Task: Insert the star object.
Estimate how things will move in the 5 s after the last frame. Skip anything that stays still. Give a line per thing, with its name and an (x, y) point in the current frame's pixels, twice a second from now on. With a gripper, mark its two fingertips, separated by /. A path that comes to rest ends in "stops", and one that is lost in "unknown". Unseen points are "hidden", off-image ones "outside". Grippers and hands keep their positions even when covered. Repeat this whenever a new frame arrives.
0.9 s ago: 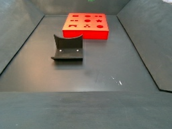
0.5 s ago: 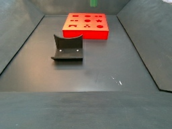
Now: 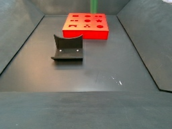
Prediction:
green star-shaped peg: (94, 6) (95, 7) (96, 8) (98, 9) stops

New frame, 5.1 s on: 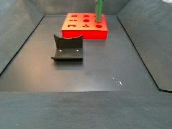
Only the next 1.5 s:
green star-shaped peg: (99, 10) (100, 12) (101, 14) (102, 15)
red block with shaped holes: (85, 26) (86, 25) (88, 25) (89, 25)
robot gripper: (96, 2)/(103, 2) (97, 5)/(105, 4) (98, 8)/(106, 7) (98, 9)/(106, 8)

